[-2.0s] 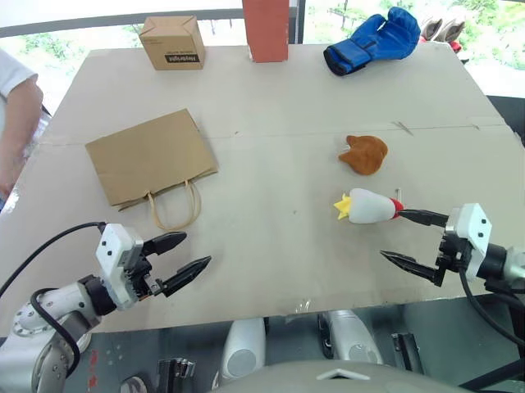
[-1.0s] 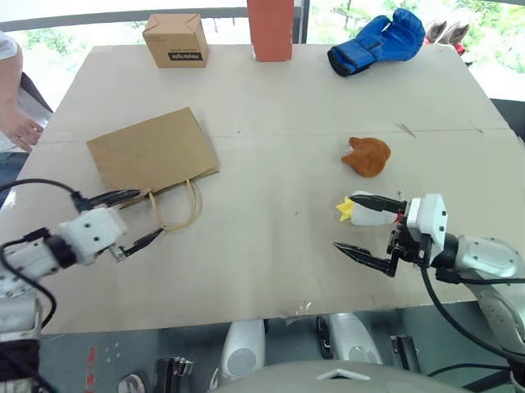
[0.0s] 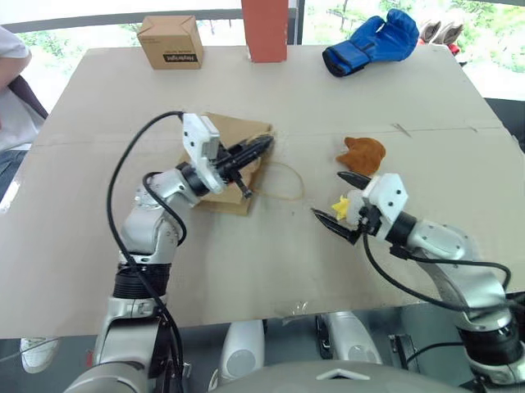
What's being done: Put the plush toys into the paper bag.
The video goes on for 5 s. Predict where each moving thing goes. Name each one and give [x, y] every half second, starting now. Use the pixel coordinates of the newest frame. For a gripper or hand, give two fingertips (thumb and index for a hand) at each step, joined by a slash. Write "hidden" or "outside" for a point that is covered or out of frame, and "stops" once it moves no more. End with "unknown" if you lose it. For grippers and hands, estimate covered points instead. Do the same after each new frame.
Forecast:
brown paper bag: [225, 164] [250, 175] [254, 167] [254, 162] [252, 159] [251, 158] [254, 165] stops
white plush toy with red tip and yellow star: [368, 206] [365, 206] [364, 206] [364, 206] [364, 206] [362, 209] [316, 178] hidden [328, 152] [318, 164] [295, 181]
left gripper: [271, 137]/[273, 139] [292, 140]/[295, 143] [254, 88]/[257, 91] [245, 90]/[248, 91] [261, 118]/[264, 120] [266, 118]/[268, 120] [273, 119]/[276, 122] [280, 124]/[282, 127] [253, 118]/[255, 120] stops
right gripper: [337, 173]/[311, 208] [276, 178]/[260, 198] [250, 179]/[240, 190] [278, 165]/[262, 185] [327, 144]/[301, 179] [358, 199]/[350, 219] [320, 170]/[314, 183] [236, 170]/[232, 180] [331, 142]/[317, 167] [334, 143]/[319, 170] [327, 146]/[310, 178]
human hand: outside [18, 127]/[25, 138] [21, 126]/[29, 136] [24, 125]/[31, 134] [22, 124]/[30, 133] [24, 120]/[31, 129] [18, 117]/[26, 127] [25, 114]/[34, 121] [30, 113]/[39, 120] [29, 115]/[38, 123] [27, 118]/[36, 125]

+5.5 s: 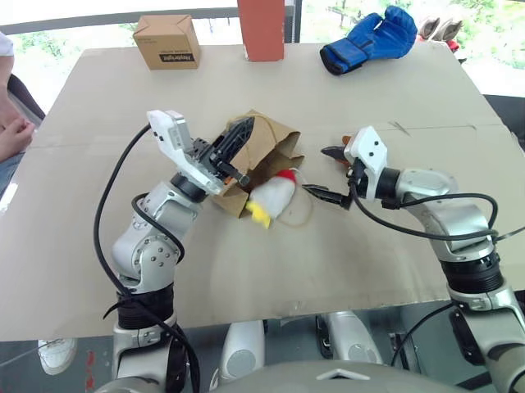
brown paper bag: [254, 163] [253, 164] [251, 164] [244, 165] [238, 169] [232, 173] [229, 175] [229, 175] [224, 179] [218, 186] [218, 184]
white plush toy with red tip and yellow star: [272, 197] [267, 194] [258, 190] [246, 171] [238, 175] [230, 179] [227, 181] [228, 182] hidden hidden hidden
brown plush toy: [363, 155] [363, 155] [363, 155] [363, 154] [361, 152] [358, 150] [310, 146] [267, 163] [247, 176] [245, 184] [245, 179]
left gripper: [252, 116]/[254, 119] [257, 112]/[260, 115] [259, 113]/[261, 116] [253, 114]/[255, 117] [245, 112]/[248, 114] [237, 109]/[240, 112] [231, 110]/[234, 113] [244, 111]/[247, 114] [248, 114]/[251, 117] [237, 115]/[240, 118] [222, 103]/[225, 106]
right gripper: [321, 150]/[302, 186] [281, 172]/[269, 202] [263, 179]/[260, 186] [256, 157]/[253, 164] [296, 150]/[293, 160] [336, 143]/[334, 156] [304, 141]/[301, 153] [255, 159]/[252, 167] [243, 167]/[237, 184] [254, 171]/[243, 203] [292, 178]/[275, 206]
human hand: [25, 120]/[34, 127] [22, 117]/[33, 124] outside [20, 77]/[28, 87] [19, 79]/[27, 88] [18, 80]/[26, 88] [21, 85]/[29, 95] outside outside outside outside

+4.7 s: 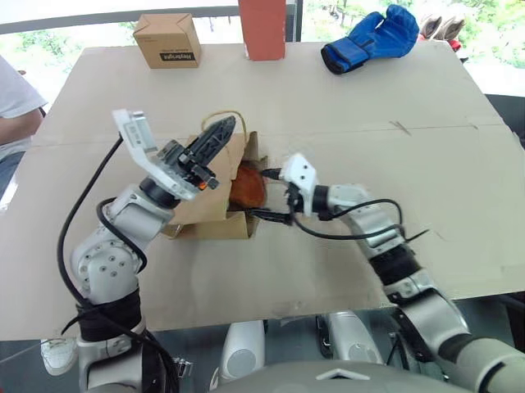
brown paper bag: [216, 188] [223, 180] [223, 188] [222, 196] [221, 197] [224, 196] [244, 186] [268, 174] [268, 172] [262, 166] [255, 161]
white plush toy with red tip and yellow star: hidden hidden hidden hidden hidden [238, 204] [250, 198] [285, 181] [285, 179] hidden hidden
brown plush toy: [244, 188] [248, 170] [248, 173] [247, 179] [246, 180] [244, 176] [252, 161] [280, 148] [281, 146] [270, 142] [257, 137]
left gripper: [233, 115]/[235, 119] [218, 92]/[222, 95] [212, 92]/[216, 96] [207, 96]/[212, 100] [202, 98]/[207, 102] [197, 98]/[202, 102] [201, 99]/[205, 102] [235, 111]/[237, 113] [226, 157]/[241, 174] [233, 178]/[256, 199] [239, 176]/[269, 194]
right gripper: [259, 172]/[245, 211] [311, 188]/[291, 207] [299, 172]/[290, 180] [288, 166]/[287, 168] [286, 175]/[285, 177] [275, 151]/[275, 153] [284, 119]/[283, 123] [299, 121]/[291, 129] [320, 167]/[315, 174] [292, 183]/[290, 188] [254, 180]/[254, 184]

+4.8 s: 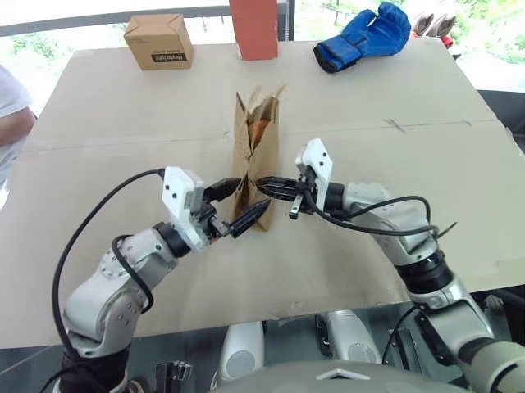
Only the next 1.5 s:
brown paper bag: [256, 161] [253, 160] [265, 160] [280, 165]
brown plush toy: [258, 138] [256, 135] [276, 136] [298, 150]
left gripper: [242, 180]/[271, 200] [234, 170]/[267, 186] [246, 164]/[251, 166] [245, 147]/[256, 171]
right gripper: [256, 181]/[256, 185] [252, 178]/[250, 183] [301, 183]/[297, 192] [364, 174]/[343, 209]

